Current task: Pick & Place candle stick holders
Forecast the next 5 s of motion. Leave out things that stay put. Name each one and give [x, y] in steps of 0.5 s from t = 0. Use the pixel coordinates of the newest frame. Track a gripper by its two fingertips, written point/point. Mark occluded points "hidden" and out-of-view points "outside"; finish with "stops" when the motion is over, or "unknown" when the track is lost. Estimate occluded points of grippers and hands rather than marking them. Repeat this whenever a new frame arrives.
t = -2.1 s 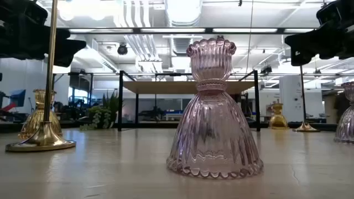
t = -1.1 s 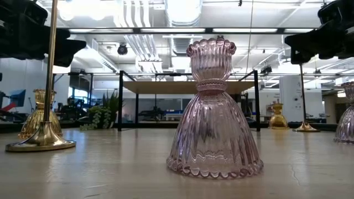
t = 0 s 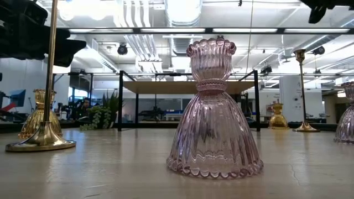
slender brass candlestick holder: [304, 91] [304, 91] [304, 91] [304, 91] [304, 91] [304, 91] [304, 91] [303, 91] [300, 88] [287, 60] [261, 32]
robot's right gripper: outside [287, 9]/[287, 9] [296, 50]/[296, 50] [311, 61]/[311, 61] [314, 69]/[319, 70] [308, 75]/[315, 75] [299, 75]/[309, 75] [292, 79]/[302, 79] [294, 80]/[295, 80] [281, 45]/[281, 45] [255, 14]/[255, 14]

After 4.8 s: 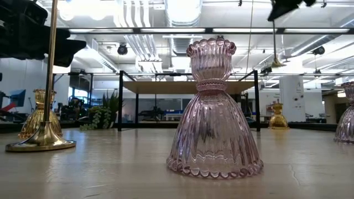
slender brass candlestick holder: [275, 33] [240, 31] [223, 40] [223, 48] [222, 55] stops
robot's left gripper: [83, 46]/[67, 37] [83, 46]/[68, 37] [83, 46]/[68, 37] [83, 46]/[68, 37] [83, 46]/[68, 37] [83, 46]/[68, 37] [83, 46]/[68, 37] [83, 46]/[68, 37] [83, 46]/[68, 37] [82, 50]/[65, 39] [82, 56]/[65, 43]
robot's right gripper: [268, 20]/[268, 20] [234, 19]/[234, 19] [219, 37]/[219, 37] [219, 45]/[219, 45] [218, 53]/[218, 53] [221, 54]/[221, 54] [222, 54]/[223, 55] [223, 53]/[226, 56] [245, 41]/[250, 44] [272, 31]/[275, 36] [281, 38]/[283, 43]

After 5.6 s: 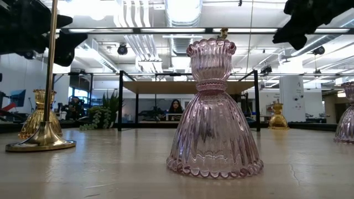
slender brass candlestick holder: [49, 69] [49, 69] [49, 69] [49, 69] [49, 69] [49, 69] [49, 69] [55, 66] [113, 34] [149, 34] [150, 42]
robot's left gripper: [87, 42]/[72, 27] [76, 46]/[56, 24] [72, 46]/[50, 23] [72, 52]/[51, 34] [67, 48]/[39, 28] [68, 36]/[33, 13] [74, 36]/[40, 16] [71, 22]/[69, 20] [126, 4]/[126, 2] [153, 8]/[153, 7] [159, 26]/[159, 25]
robot's right gripper: [273, 39]/[272, 41] [267, 35]/[267, 36] [267, 34]/[266, 35] [266, 33]/[265, 34] [265, 35]/[265, 36] stops

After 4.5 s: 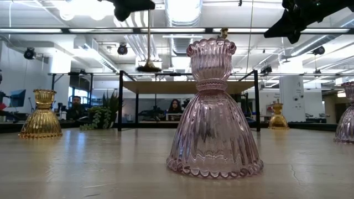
slender brass candlestick holder: [149, 34] [150, 42] [150, 50] [150, 52] [149, 54] stops
robot's left gripper: [153, 8]/[153, 7] [159, 26]/[159, 25] [154, 40]/[154, 40] [150, 50]/[150, 50] [149, 51]/[150, 50] [150, 51]/[151, 50] [148, 54]/[150, 53] [139, 55]/[144, 52] [116, 42]/[120, 36] [101, 55]/[105, 48] [104, 65]/[108, 58]
robot's right gripper: [263, 36]/[264, 36] [264, 36]/[264, 36] [264, 36]/[264, 36] [264, 36]/[264, 36] [264, 36]/[264, 36] [264, 36]/[264, 36] [264, 36]/[264, 36] [264, 36]/[264, 36] [264, 36]/[264, 36] [277, 56]/[277, 56] [283, 68]/[284, 68]

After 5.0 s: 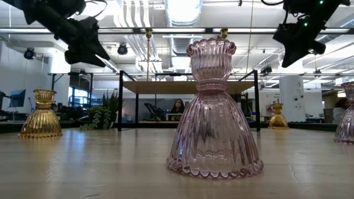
robot's right gripper: [283, 68]/[284, 68] [276, 49]/[276, 49] [288, 62]/[288, 62] [282, 78]/[282, 78] [273, 82]/[273, 82] [277, 92]/[277, 92] [275, 96]/[275, 94] [272, 98]/[275, 97] [274, 101]/[277, 100] [275, 106]/[278, 105] [279, 111]/[282, 109]

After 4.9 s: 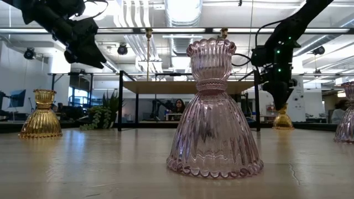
amber glass candlestick holder: [283, 117] [284, 117] [286, 112] [286, 96] [284, 71] [283, 45] [251, 42] [227, 39] [220, 38] [219, 37] [216, 37]
robot's left gripper: [102, 67]/[104, 61] [102, 67]/[104, 61] [102, 67]/[104, 62] [102, 67]/[104, 61] [103, 66]/[106, 60] [110, 58]/[112, 51] [138, 35]/[133, 23] [169, 35]/[166, 24] [196, 32]/[194, 23] [212, 32]/[211, 22] [217, 32]/[217, 22]
robot's right gripper: [278, 111]/[281, 109] [283, 110]/[283, 110] [283, 105]/[283, 105] [284, 88]/[284, 88] [301, 63]/[301, 63] [285, 31]/[285, 32] [254, 32]/[254, 32] [225, 27]/[225, 28] [222, 27]/[221, 27] [221, 26]/[220, 26] [218, 24]/[218, 25]

